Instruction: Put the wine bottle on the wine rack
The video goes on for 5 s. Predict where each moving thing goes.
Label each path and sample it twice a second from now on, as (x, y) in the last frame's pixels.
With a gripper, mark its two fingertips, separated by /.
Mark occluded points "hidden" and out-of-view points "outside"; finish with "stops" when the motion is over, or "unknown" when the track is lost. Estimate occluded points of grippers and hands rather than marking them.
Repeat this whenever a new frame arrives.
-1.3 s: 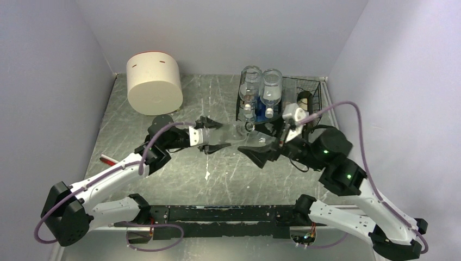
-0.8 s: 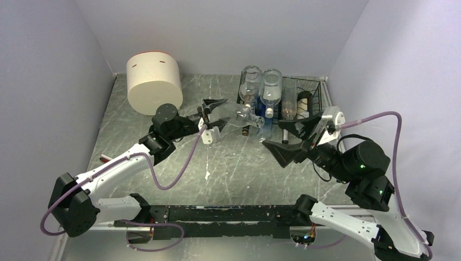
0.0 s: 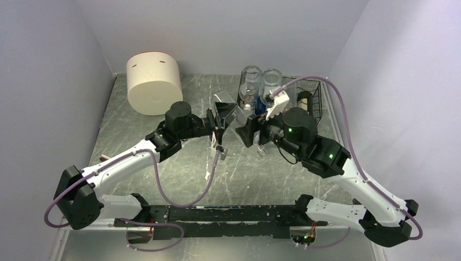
clear glass wine bottle: (237, 119) (238, 119) (241, 118) (262, 102) (298, 91) (310, 101) stops
robot's left gripper: (238, 106)/(235, 117) (238, 107)/(236, 117) (239, 102)/(236, 120) (226, 106)/(231, 130) (214, 107)/(229, 124) (211, 121)/(227, 134) (207, 122)/(223, 134) (209, 124)/(223, 138) (212, 125)/(225, 140) (211, 124)/(225, 138) (194, 116)/(213, 127)
robot's right gripper: (237, 128)/(256, 119) (235, 131)/(248, 125) (239, 128)/(253, 124) (257, 108)/(271, 106) (297, 92)/(310, 96) (304, 104)/(315, 110) (304, 101)/(315, 106) (302, 103)/(313, 107) (302, 103)/(313, 106) (304, 100)/(320, 105) (306, 95)/(321, 108)

